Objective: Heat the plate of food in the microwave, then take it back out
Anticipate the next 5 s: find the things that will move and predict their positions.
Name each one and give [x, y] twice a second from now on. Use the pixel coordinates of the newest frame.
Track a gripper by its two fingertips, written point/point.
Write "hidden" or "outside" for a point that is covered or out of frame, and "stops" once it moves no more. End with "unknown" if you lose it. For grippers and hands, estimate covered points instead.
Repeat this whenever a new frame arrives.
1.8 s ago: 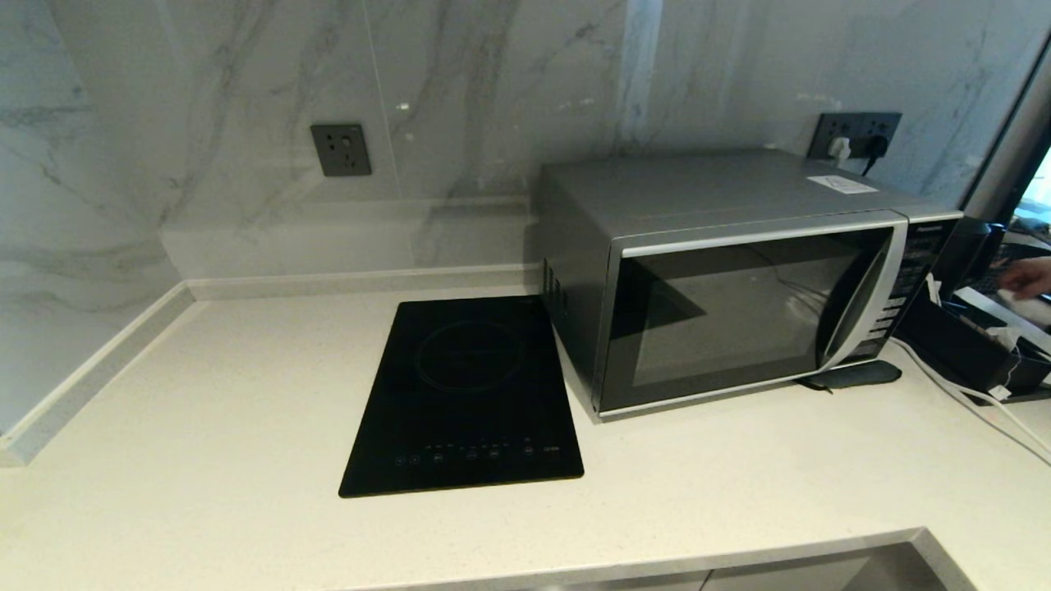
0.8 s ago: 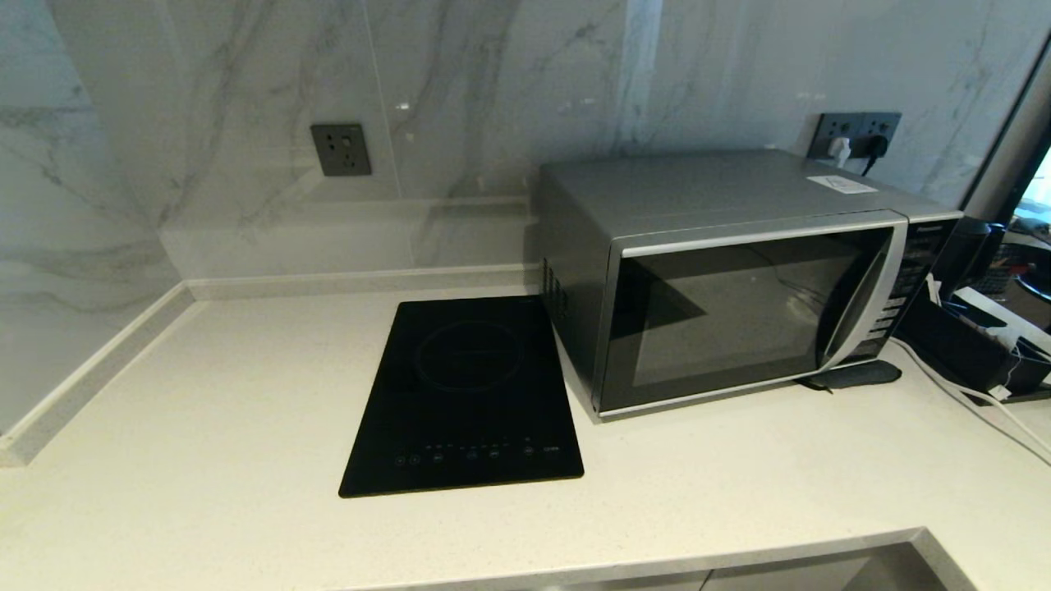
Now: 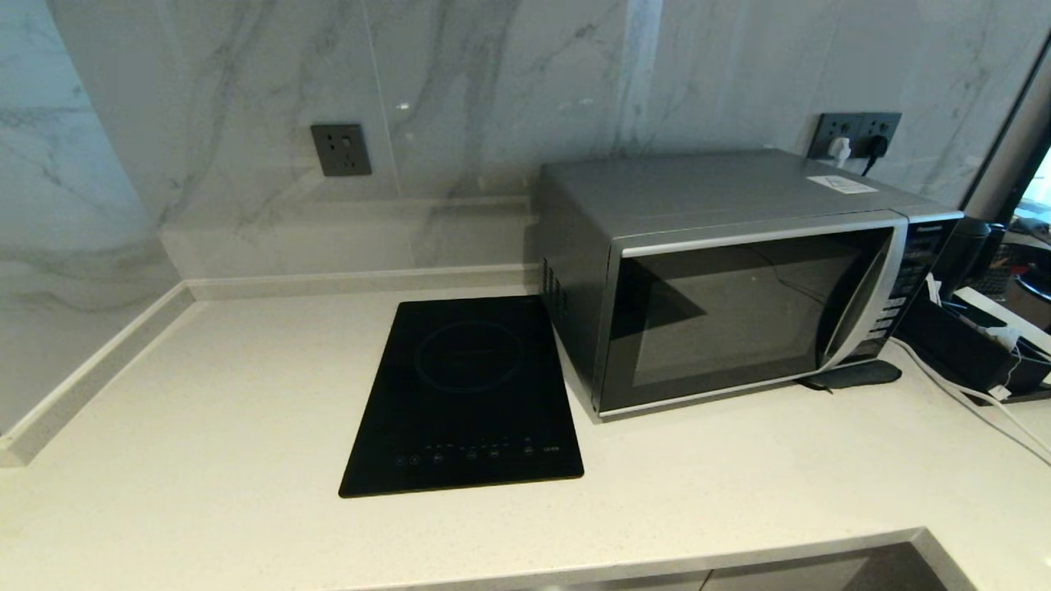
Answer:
robot's right gripper: outside outside outside outside [990, 311]/outside [936, 310]/[1040, 323] [862, 312]/[959, 325] [859, 314]/[954, 327] [861, 315]/[950, 328] [861, 315]/[946, 329] [874, 319]/[926, 327]

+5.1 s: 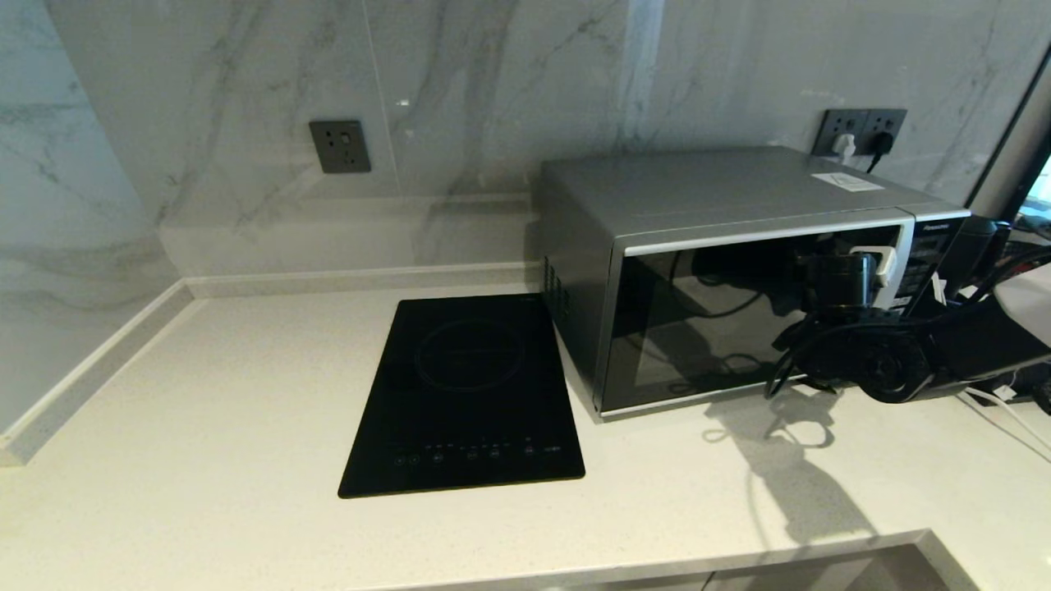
microwave door: [744, 314] [747, 314] [757, 319] [766, 325] [773, 331] [783, 341] stops
robot's right gripper: [875, 319]/[923, 327] [879, 324]/[916, 330] [890, 349]/[916, 354] [906, 369]/[917, 372] [922, 379]/[934, 382] [946, 399]/[959, 402] [952, 402]/[965, 405] [939, 401]/[982, 410] [908, 391]/[992, 410] [914, 362]/[1028, 383] [1006, 201]/outside

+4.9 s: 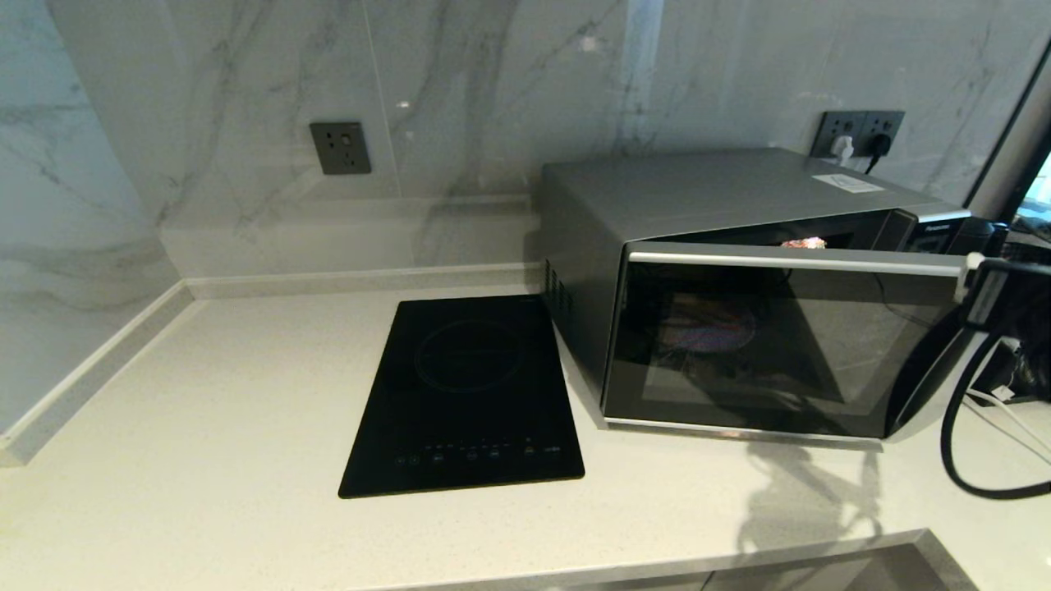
microwave door: [785, 345] [785, 345] [785, 345] [785, 345] [785, 345] [786, 346] [790, 351] [776, 400] [761, 448] [737, 473] [706, 481]
robot's right gripper: [978, 260]/outside [1015, 104]/outside [979, 109]/[1033, 108] [965, 140]/[968, 140] [938, 199]/[940, 199] [947, 230]/[950, 230] [955, 258]/[958, 259] [981, 304]/[984, 305] outside [1031, 444]/[1034, 445] [914, 509]/[918, 510]

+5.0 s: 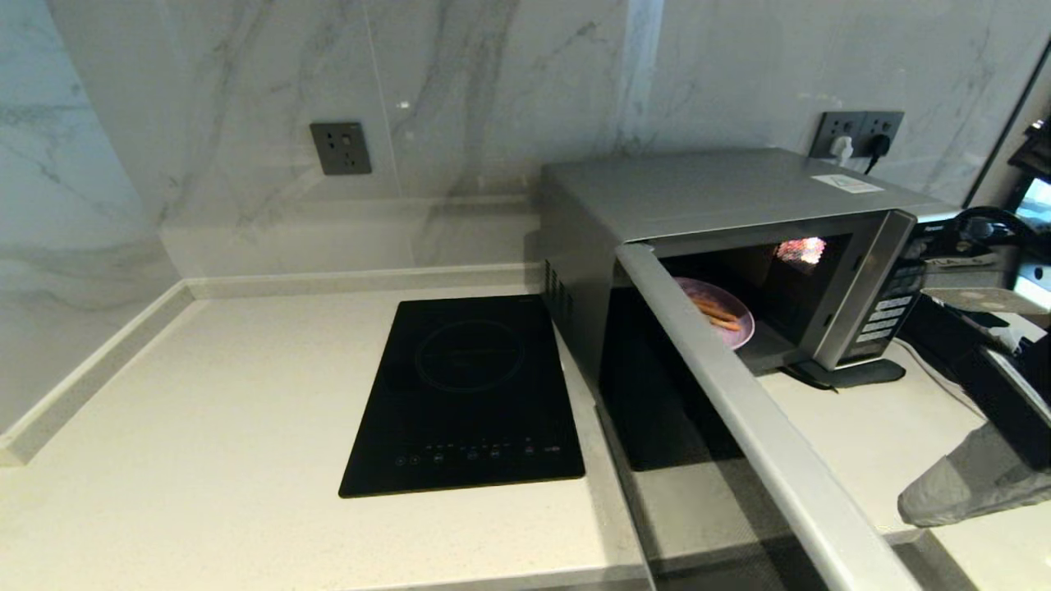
robot's right gripper: [914, 509]/[918, 510] [909, 514]/[912, 515] [913, 513]/[916, 514] [957, 406]/[961, 408] [997, 338]/[999, 340] [947, 326]/[949, 329] [888, 308]/[917, 355] [833, 317]/[878, 367] [784, 312]/[834, 359] [770, 300]/[818, 348] [768, 300]/[815, 348]

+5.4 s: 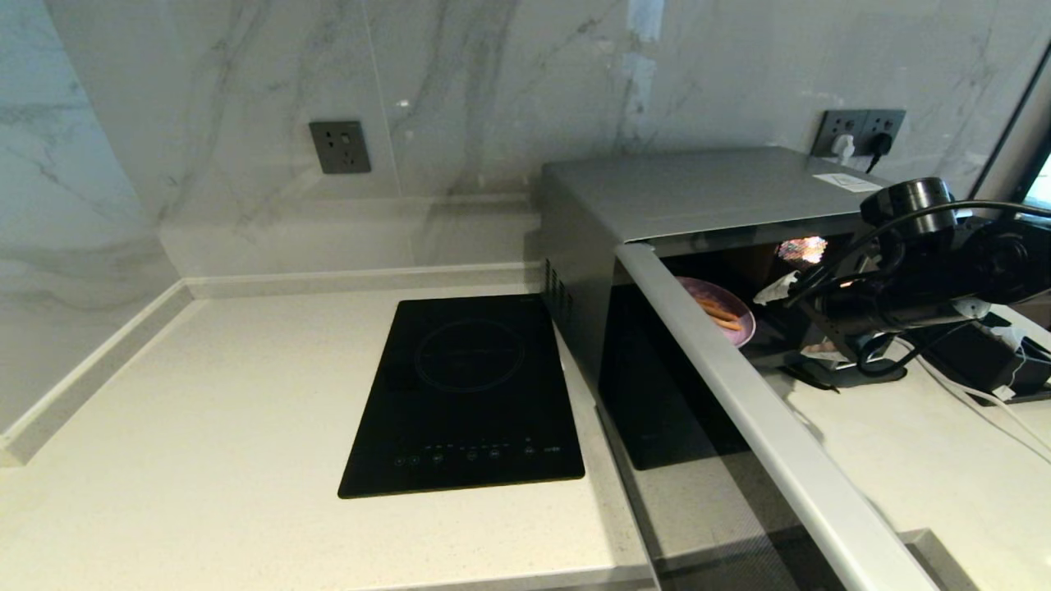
robot's right gripper: [766, 299]/[813, 348] [767, 290]/[813, 341] [765, 288]/[810, 339] [761, 289]/[805, 340] [747, 303]/[791, 351] [743, 308]/[789, 353] [727, 324]/[776, 366] [722, 331]/[772, 373] [732, 336]/[759, 360] [742, 346]/[743, 348] [746, 343]/[747, 344]

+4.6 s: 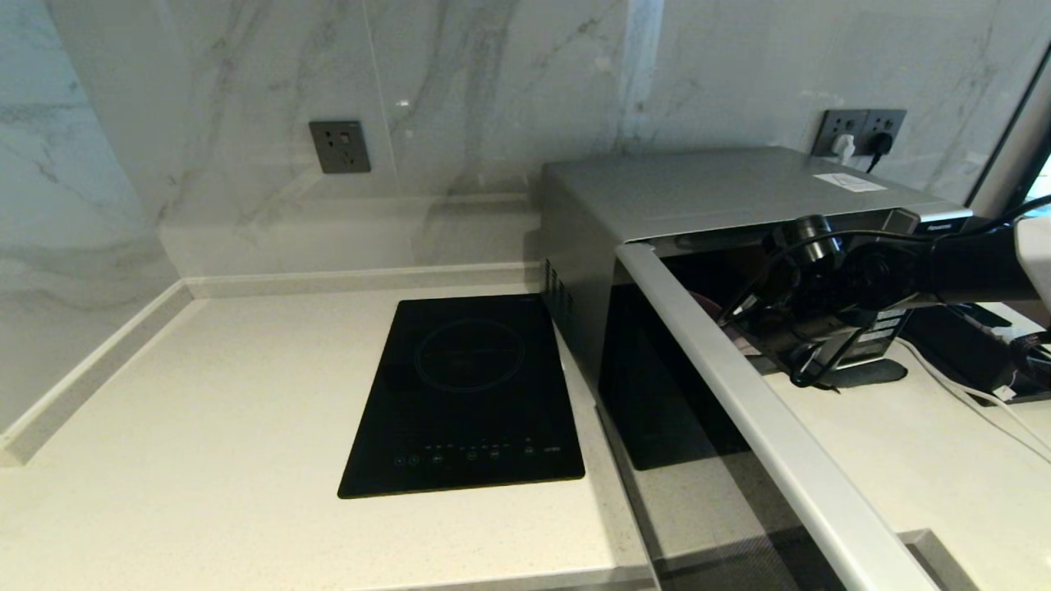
purple plate of food: [683, 322] [693, 320] [703, 317] [714, 316] [749, 329] [800, 339] [854, 351] [905, 369] [955, 387] [996, 416] [1019, 457]
robot's right gripper: [742, 347]/[744, 348] [748, 341]/[749, 342] [763, 332]/[764, 333] [782, 333]/[783, 334] [828, 348]/[830, 349] [887, 364]/[888, 365] [955, 373]/[957, 375] [1017, 387]/[1019, 389] outside outside outside

